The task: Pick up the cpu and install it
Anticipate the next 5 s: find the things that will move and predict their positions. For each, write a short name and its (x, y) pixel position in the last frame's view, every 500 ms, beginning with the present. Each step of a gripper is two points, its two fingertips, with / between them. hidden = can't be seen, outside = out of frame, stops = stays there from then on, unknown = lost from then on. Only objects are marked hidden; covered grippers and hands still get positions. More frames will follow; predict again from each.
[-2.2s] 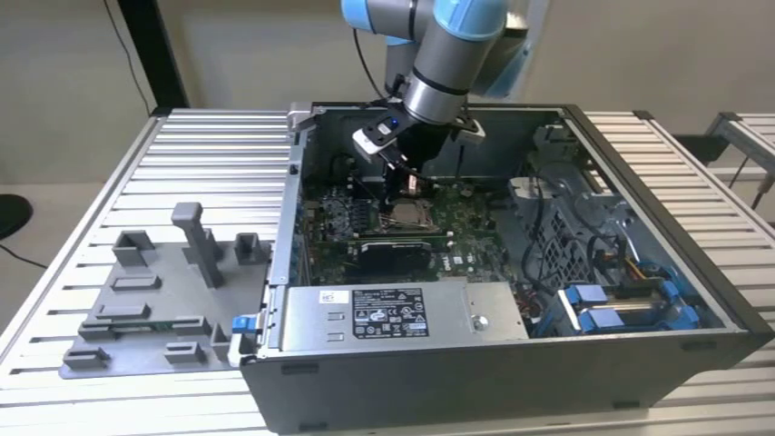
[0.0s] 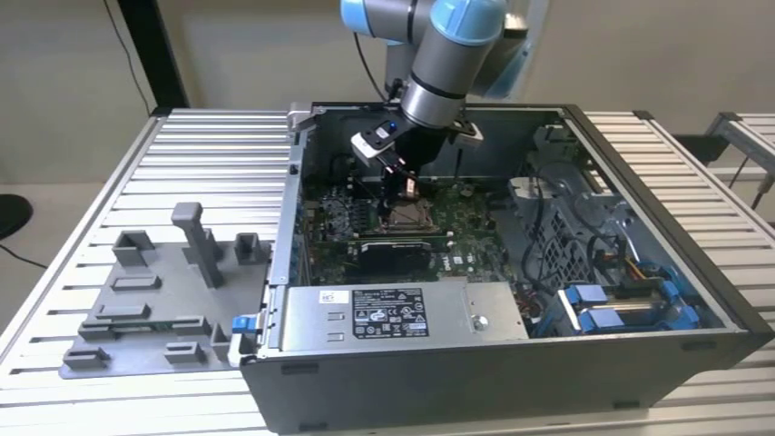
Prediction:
gripper: (382, 214)/(382, 214) (379, 212)/(379, 212) (382, 212)/(382, 212) (382, 213)/(382, 213) (382, 210)/(382, 210) (382, 205)/(382, 205) (380, 206)/(380, 206) (373, 208)/(373, 208) (367, 209)/(367, 209) (366, 203)/(366, 203) (366, 200)/(366, 200)

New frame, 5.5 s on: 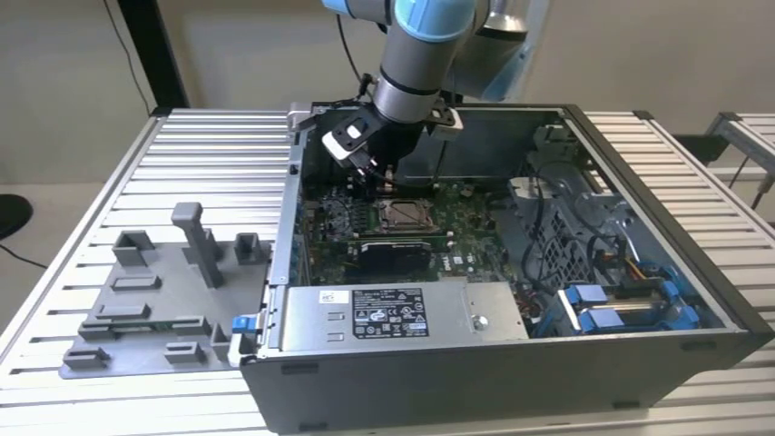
gripper: (366, 200)/(366, 200) (366, 200)/(366, 200) (366, 200)/(366, 200) (366, 199)/(366, 199) (365, 200)/(365, 200) (353, 200)/(353, 200) (351, 195)/(351, 195) (351, 190)/(351, 190) (351, 187)/(351, 187) (348, 187)/(348, 187) (340, 187)/(340, 187)

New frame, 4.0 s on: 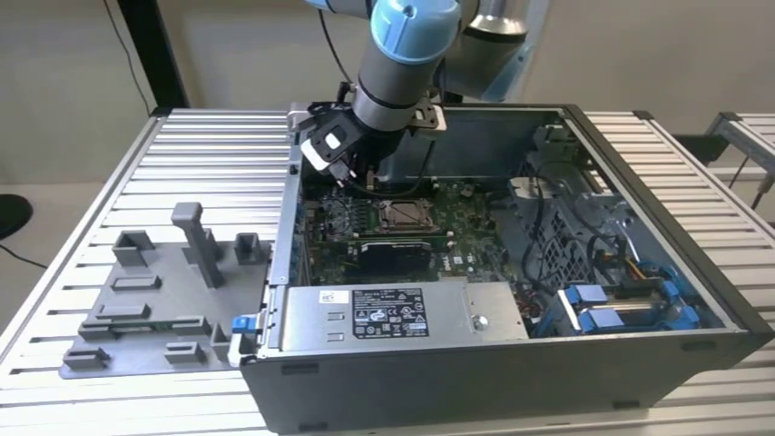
gripper: (351, 187)/(351, 187) (348, 187)/(348, 187) (340, 187)/(340, 187) (339, 185)/(339, 185) (339, 181)/(339, 181) (338, 179)/(338, 179) (340, 177)/(340, 177) (343, 176)/(343, 176) (346, 174)/(346, 174) (351, 172)/(351, 172) (356, 172)/(356, 172)

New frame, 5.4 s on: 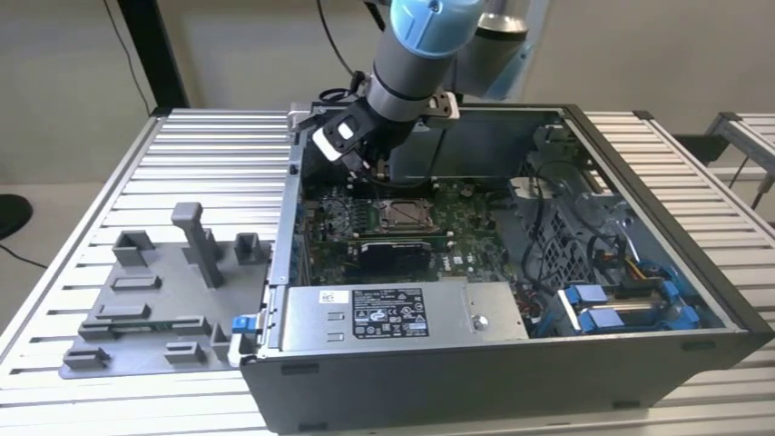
gripper: (360, 171)/(360, 171) (364, 171)/(364, 171) (369, 171)/(369, 171) (374, 171)/(374, 171) (378, 171)/(378, 171) (379, 171)/(379, 171) (379, 171)/(379, 171) (379, 171)/(379, 171) (382, 172)/(382, 172) stops

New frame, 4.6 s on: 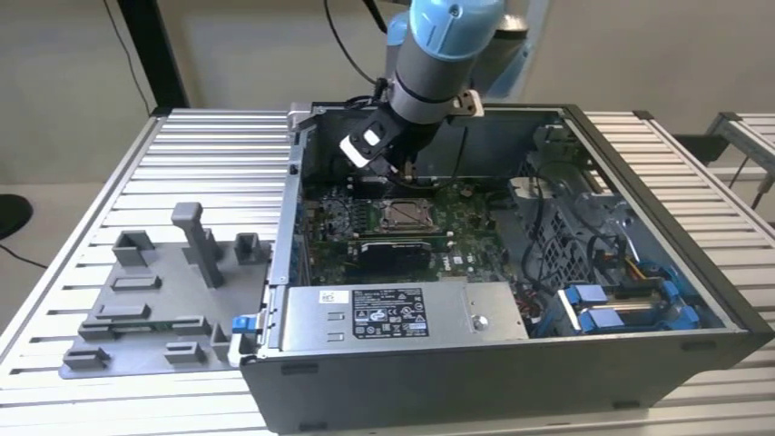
gripper: (386, 174)/(386, 174) (382, 178)/(382, 178) (379, 181)/(379, 181) (379, 185)/(379, 185) (375, 186)/(375, 186) (375, 187)/(375, 187) stops

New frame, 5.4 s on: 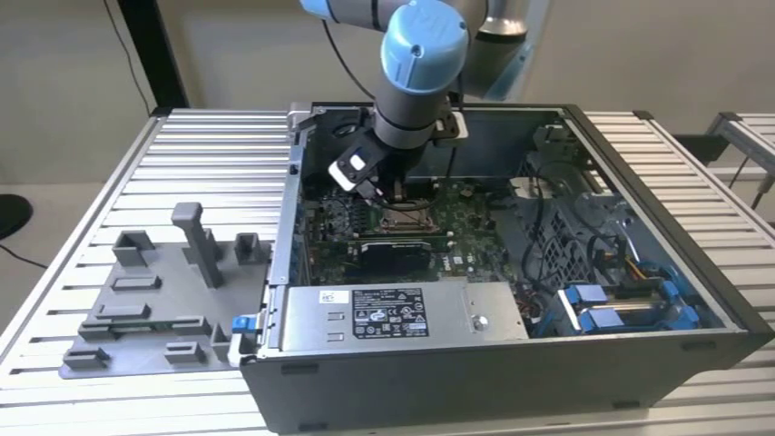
gripper: (381, 191)/(381, 191) (383, 191)/(383, 191) (386, 191)/(386, 191) (388, 191)/(388, 191) (390, 192)/(390, 192) (392, 192)/(392, 192) (394, 192)/(394, 192) stops

